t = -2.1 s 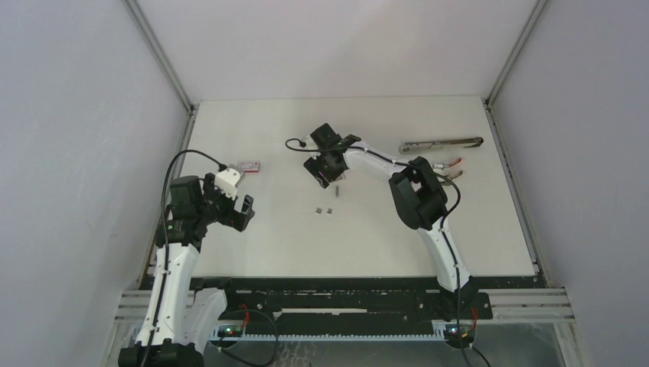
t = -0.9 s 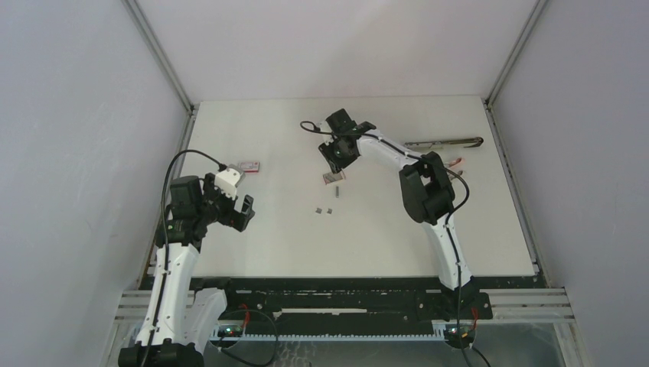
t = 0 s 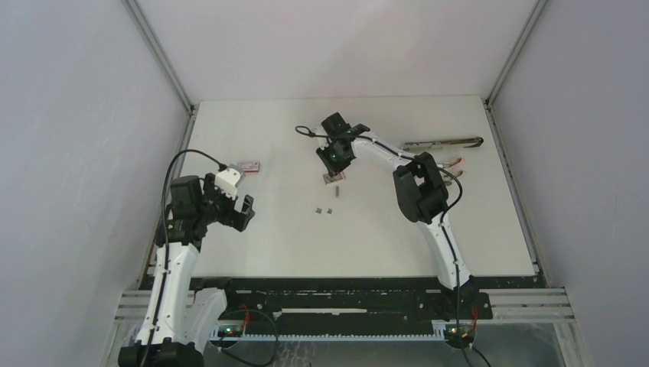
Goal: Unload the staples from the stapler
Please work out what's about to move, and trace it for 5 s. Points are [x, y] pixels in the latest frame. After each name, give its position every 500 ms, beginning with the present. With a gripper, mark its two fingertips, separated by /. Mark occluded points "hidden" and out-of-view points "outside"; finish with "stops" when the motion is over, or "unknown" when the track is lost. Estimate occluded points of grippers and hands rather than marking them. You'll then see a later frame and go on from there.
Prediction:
long staple strip: [331, 177] [331, 177] [335, 179] [339, 181] [343, 182] [343, 185] [344, 188] [344, 187] [345, 182] [337, 179] [331, 176]
robot's right gripper: [331, 176]/[334, 174] [331, 177]/[333, 176] [333, 177]/[333, 177] [333, 172]/[333, 172] [343, 180]/[343, 180] [345, 184]/[345, 184] [346, 186]/[346, 186] [346, 185]/[347, 185] [347, 181]/[347, 181] [336, 168]/[336, 168] [332, 174]/[332, 174]

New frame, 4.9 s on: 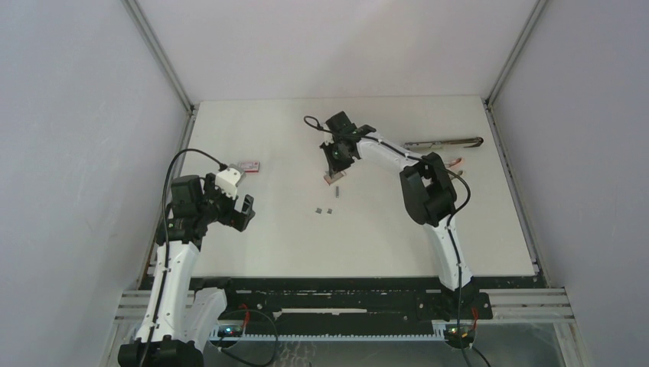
robot's right gripper: [332, 174]/[332, 173] [332, 176]/[332, 176] [332, 178]/[332, 178] [332, 177]/[332, 177] [329, 178]/[334, 176] [324, 182]/[334, 178] [323, 183]/[332, 179] [327, 181]/[331, 179] [327, 181]/[331, 179] [328, 170]/[336, 166] [339, 187]/[347, 185]

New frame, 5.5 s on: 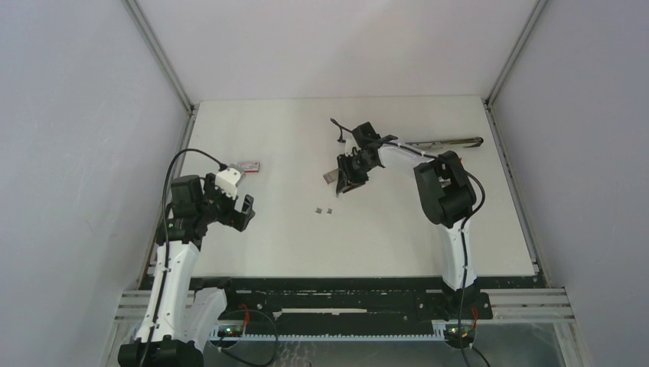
long staple strip: [337, 191] [337, 191] [337, 192] [337, 192] [338, 192] [338, 192] [338, 192] [338, 192] [339, 191] [339, 183] [336, 175]
robot's right gripper: [337, 192]/[342, 191] [336, 190]/[339, 190] [336, 191]/[338, 191] [336, 191]/[337, 191] [336, 191]/[336, 191] [337, 185]/[340, 185] [339, 187]/[342, 186] [339, 190]/[342, 189] [339, 189]/[340, 189] [339, 182]/[339, 182] [334, 168]/[334, 168]

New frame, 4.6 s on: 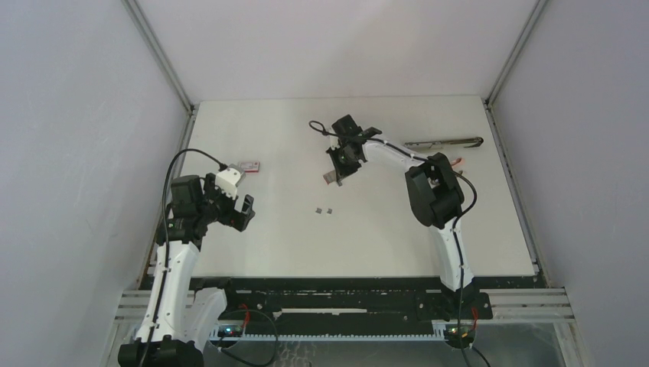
robot's right gripper: [338, 180]/[338, 179] [334, 170]/[335, 170] [336, 175]/[336, 175] [334, 171]/[335, 171] [335, 174]/[336, 174] [333, 175]/[339, 173] [330, 175]/[338, 171] [330, 175]/[338, 171] [322, 183]/[329, 177] [331, 203]/[334, 198] [330, 210]/[333, 205]

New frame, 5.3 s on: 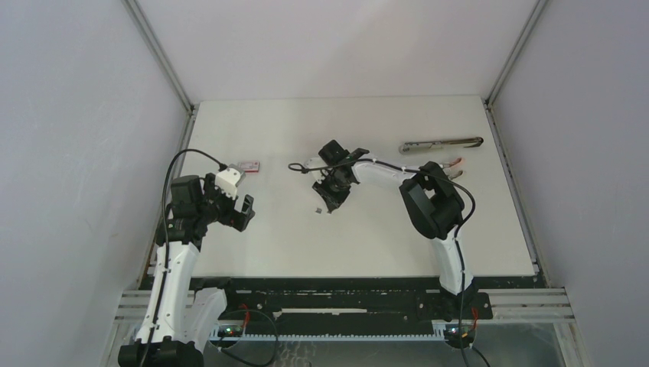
short staple piece: [330, 211] [328, 204] [333, 176] [337, 165] [336, 172] [337, 173] [337, 173] [337, 173] [337, 174] [337, 174] hidden
robot's right gripper: [330, 210]/[332, 207] [330, 208]/[330, 208] [337, 161]/[337, 161] [338, 169]/[338, 169] [338, 170]/[338, 169] [338, 171]/[338, 171] [337, 172]/[338, 172] [337, 171]/[337, 171] [335, 172]/[337, 171] [335, 172]/[337, 170] [330, 162]/[334, 159]

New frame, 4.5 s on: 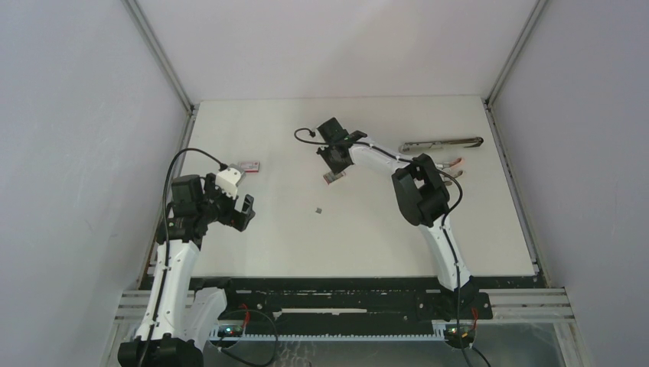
robot's right gripper: [335, 171]/[337, 170] [329, 164]/[333, 161] [317, 199]/[321, 194] [318, 206]/[321, 202] [318, 208]/[320, 204] [319, 208]/[320, 207] stops

